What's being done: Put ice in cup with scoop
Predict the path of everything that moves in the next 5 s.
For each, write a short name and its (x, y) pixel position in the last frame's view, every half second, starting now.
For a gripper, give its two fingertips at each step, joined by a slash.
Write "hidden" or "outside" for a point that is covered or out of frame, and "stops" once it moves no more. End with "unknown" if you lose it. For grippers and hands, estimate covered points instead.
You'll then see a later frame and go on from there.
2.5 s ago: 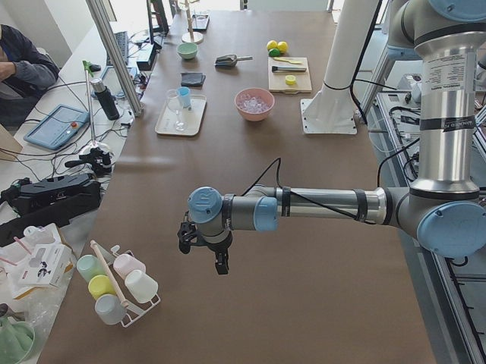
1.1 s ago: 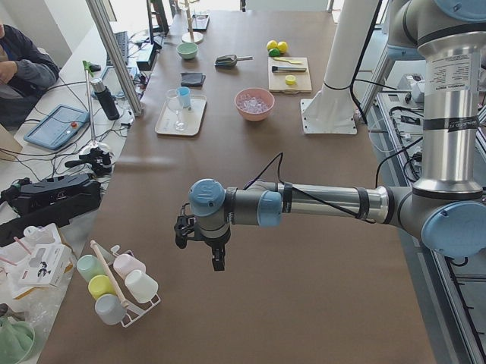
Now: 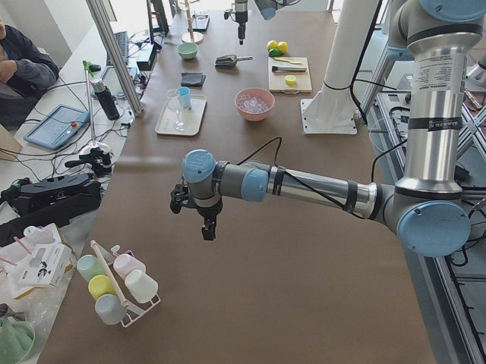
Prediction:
metal scoop: (230, 61) (230, 61) (230, 61) (229, 57) (228, 52) (229, 49) (234, 49) (239, 51) (240, 53) (241, 57) (246, 64)
robot's left gripper: (213, 238)/(217, 214) (209, 220)/(215, 198) (210, 208)/(219, 187) (215, 177)/(229, 161) (233, 153)/(248, 141) (243, 137)/(260, 129) (244, 129)/(262, 125) (241, 125)/(259, 123) stops
robot's right gripper: (243, 46)/(245, 41) (249, 59)/(250, 52) (248, 65)/(249, 58) (248, 66)/(248, 61) (248, 63)/(248, 61) (247, 51)/(246, 50) (245, 49)/(243, 48) (250, 40)/(246, 39) (247, 37)/(244, 37) (243, 38)/(240, 38) (251, 45)/(247, 45)

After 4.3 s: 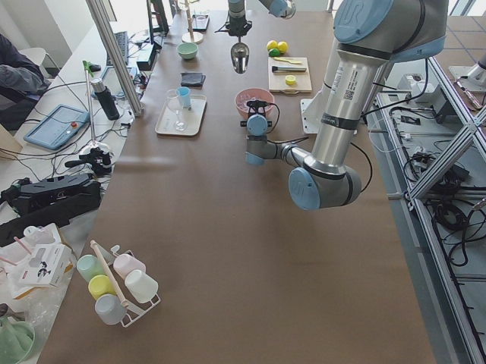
metal scoop: (240, 55) (245, 62) (249, 68) (252, 74) (250, 78) (249, 82) (248, 85) stops
robot's right gripper: (243, 37)/(240, 37) (249, 43)/(245, 43) (253, 47)/(249, 48) (254, 52)/(251, 52) (253, 57)/(249, 57) (252, 60)/(249, 60) (253, 66)/(249, 66) (252, 70)/(249, 70) (253, 72)/(250, 71) stops

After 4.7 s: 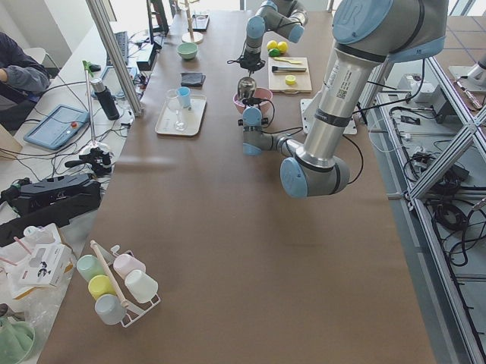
metal scoop: (247, 86) (246, 86) (245, 86) (245, 86) (246, 86) (247, 82) (246, 75) (237, 66) (228, 58) (219, 54) (212, 56)
robot's left gripper: (245, 123)/(261, 122) (242, 121)/(258, 119) (239, 121)/(255, 119) (239, 120)/(255, 119) (239, 121)/(255, 119) (238, 122)/(255, 120) (239, 123)/(256, 121) (239, 125)/(256, 123) (226, 134)/(244, 130) (205, 155)/(223, 146) (198, 178)/(215, 165)
robot's right gripper: (254, 73)/(251, 73) (254, 74)/(251, 73) (253, 77)/(250, 75) (255, 79)/(251, 78) (256, 80)/(253, 79) (258, 78)/(254, 77) (260, 71)/(256, 70) (250, 65)/(248, 63) (242, 62)/(239, 60) (239, 58)/(236, 56) (235, 57)/(234, 55)

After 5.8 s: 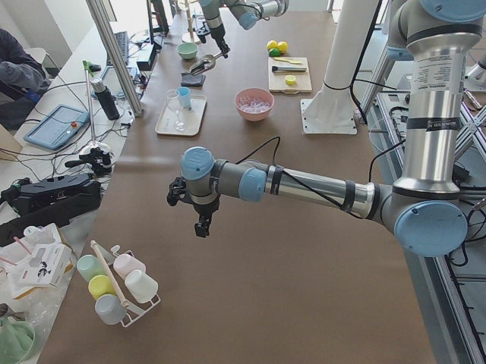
metal scoop: (204, 64) (200, 65) (196, 67) (195, 67) (201, 58) (208, 48) (214, 40) (219, 39) (224, 38) (225, 40) (227, 42)
robot's left gripper: (206, 234)/(215, 210) (211, 259)/(215, 232) (213, 270)/(216, 242) (215, 275)/(217, 246) (214, 279)/(216, 250) stops
robot's right gripper: (228, 59)/(227, 57) (224, 57)/(222, 55) (219, 57)/(217, 55) (217, 56)/(215, 54) (217, 54)/(215, 52) (223, 41)/(222, 39) (236, 37)/(235, 35) (245, 39)/(245, 37) (244, 43)/(244, 41) (243, 45)/(243, 43) (246, 48)/(246, 46)

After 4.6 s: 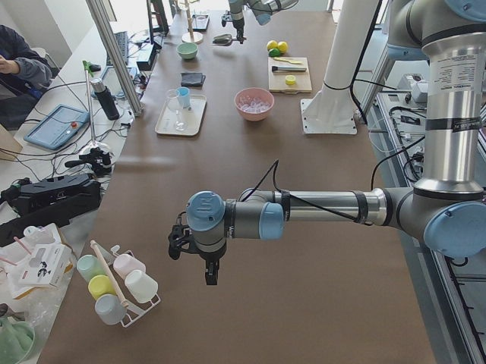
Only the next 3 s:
robot's right gripper: (244, 46)/(244, 44) (246, 48)/(247, 46) (247, 49)/(248, 46) (246, 50)/(248, 42) (240, 38)/(242, 31) (240, 12)/(239, 7) (250, 7)/(249, 1)

